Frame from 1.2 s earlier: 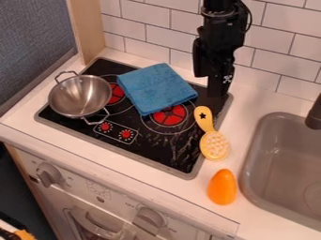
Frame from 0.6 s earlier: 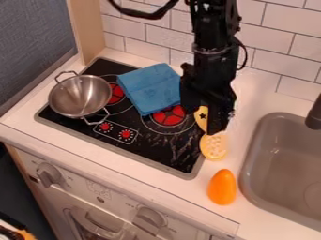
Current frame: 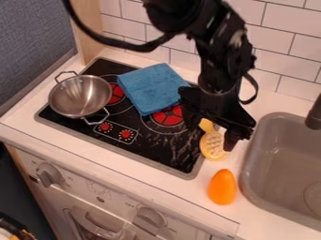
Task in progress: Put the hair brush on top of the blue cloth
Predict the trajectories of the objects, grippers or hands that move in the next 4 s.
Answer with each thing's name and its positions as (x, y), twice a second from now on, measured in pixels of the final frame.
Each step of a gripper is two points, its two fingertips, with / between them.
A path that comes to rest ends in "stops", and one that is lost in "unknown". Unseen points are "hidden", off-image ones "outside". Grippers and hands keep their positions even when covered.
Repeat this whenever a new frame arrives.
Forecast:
yellow hair brush: (211, 134) (211, 134) (211, 134) (211, 130) (208, 132) (190, 109) (173, 86) (158, 69) (154, 78)
black robot gripper: (191, 129)/(228, 150) (197, 130)/(235, 148) (195, 145)/(234, 159) (199, 142)/(231, 153) (195, 143)/(227, 154) (177, 121)/(209, 129) (160, 100)/(191, 105) (145, 84)/(175, 87) (141, 93)/(172, 96)

